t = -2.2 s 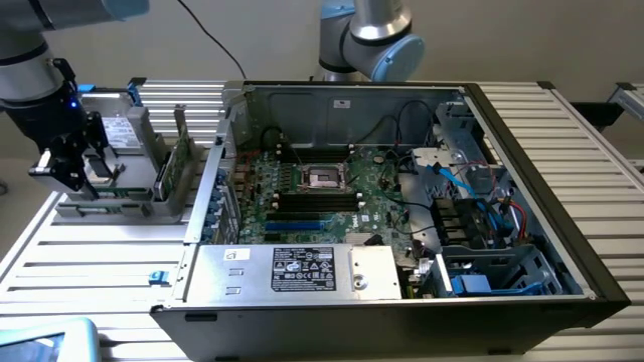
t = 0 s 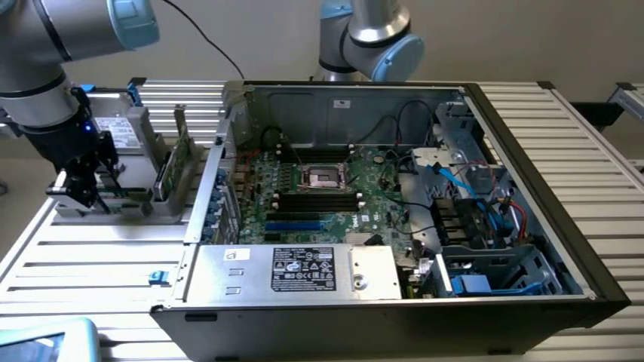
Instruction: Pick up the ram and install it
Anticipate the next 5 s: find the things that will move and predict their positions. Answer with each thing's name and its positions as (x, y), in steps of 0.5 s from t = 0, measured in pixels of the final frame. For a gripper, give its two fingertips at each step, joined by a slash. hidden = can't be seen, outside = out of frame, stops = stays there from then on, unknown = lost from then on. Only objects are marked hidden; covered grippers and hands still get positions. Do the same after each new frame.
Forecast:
green RAM stick: (102, 207) (102, 207) (102, 207) (102, 207) (102, 207) (102, 207) (102, 207) (97, 202) (93, 196) (89, 191) (85, 185)
gripper: (114, 192)/(102, 212) (115, 193)/(103, 213) (116, 195)/(104, 215) (116, 196)/(105, 216) (117, 198)/(107, 216) (114, 205)/(111, 211) (113, 207)/(112, 209) (112, 203)/(111, 205) (109, 198)/(108, 200) (104, 189)/(103, 191) (98, 180)/(96, 182)

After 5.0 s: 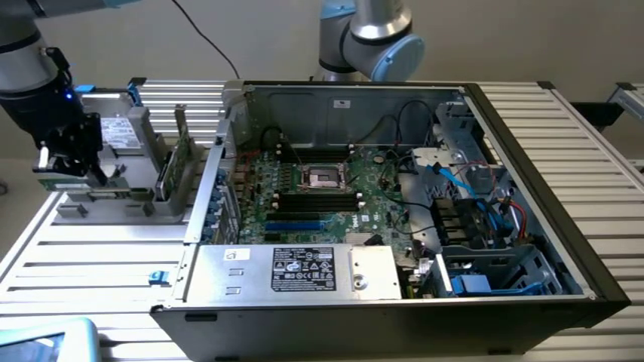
green RAM stick: (85, 185) (77, 173) (70, 161) (63, 150) (70, 139) (77, 128) (83, 118) (90, 107) (99, 102) (109, 101) (124, 101)
gripper: (98, 180)/(96, 182) (91, 170)/(89, 171) (84, 159)/(82, 161) (80, 147)/(79, 149) (84, 134)/(83, 136) (90, 121)/(89, 123) (99, 107)/(97, 109) (109, 100)/(108, 102) (118, 98)/(117, 100) (128, 97)/(127, 99) (144, 97)/(143, 99)

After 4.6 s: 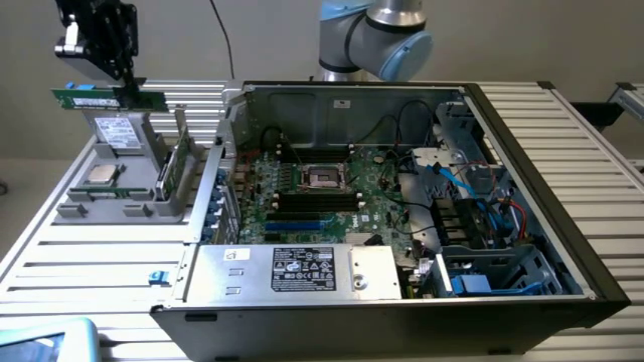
green RAM stick: (111, 101) (127, 101) (145, 100) (164, 100) (183, 100) (201, 100) (219, 100) (237, 100) (256, 101) (275, 102) (290, 100)
gripper: (131, 97)/(129, 99) (148, 97)/(147, 99) (166, 97)/(165, 99) (184, 97)/(183, 99) (202, 97)/(201, 99) (220, 97)/(220, 99) (238, 97)/(238, 98) (256, 97)/(256, 99) (274, 98)/(274, 100) (293, 99)/(293, 101) (307, 96)/(307, 97)

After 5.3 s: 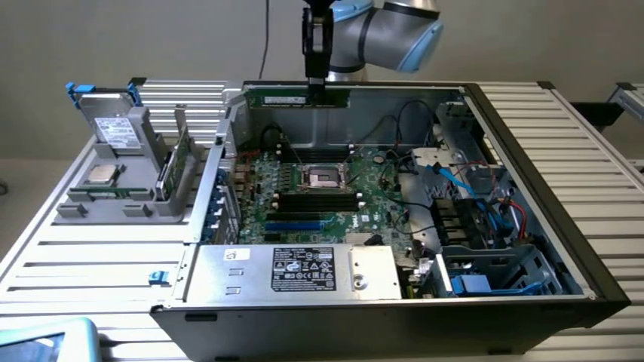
green RAM stick: (299, 99) (307, 100) (315, 101) (319, 102) (320, 102) (320, 102) (320, 102) (320, 104) (319, 108) (319, 113) (319, 119)
gripper: (316, 95)/(316, 96) (325, 96)/(325, 98) (330, 98)/(330, 99) (336, 98)/(336, 99) (336, 98)/(336, 99) (336, 98)/(336, 99) (336, 98)/(336, 99) (335, 99)/(336, 101) (335, 105)/(335, 106) (335, 110)/(335, 112) (334, 115)/(335, 117)

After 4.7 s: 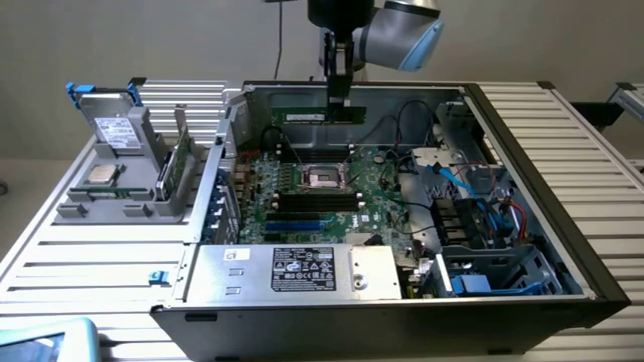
green RAM stick: (319, 116) (319, 121) (319, 127) (318, 131) (318, 134) (318, 135) (318, 140) (318, 145) (318, 149) (318, 153) (318, 157)
gripper: (335, 112)/(335, 113) (334, 117)/(334, 119) (334, 122)/(334, 124) (334, 128)/(334, 129) (333, 130)/(334, 132) (333, 131)/(334, 133) (333, 136)/(333, 138) (333, 141)/(333, 143) (333, 146)/(333, 147) (332, 150)/(332, 151) (332, 154)/(332, 156)

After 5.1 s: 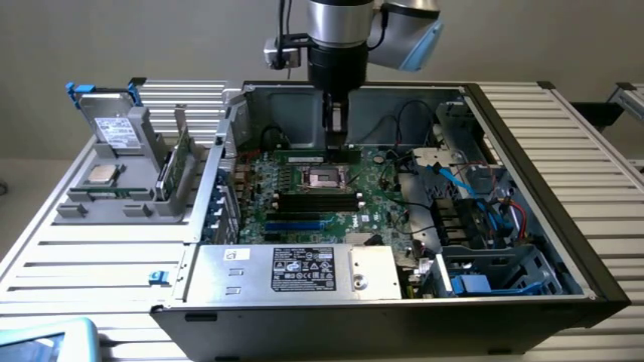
green RAM stick: (318, 158) (318, 163) (318, 167) (318, 171) (318, 174) (318, 178) (318, 182) (318, 186) (318, 188) stops
gripper: (332, 155)/(332, 156) (333, 159)/(333, 161) (333, 164)/(333, 166) (333, 168)/(333, 170) (333, 171)/(333, 173) (333, 175)/(333, 177) (333, 178)/(333, 180) (333, 182)/(333, 184) (333, 186)/(333, 187) stops

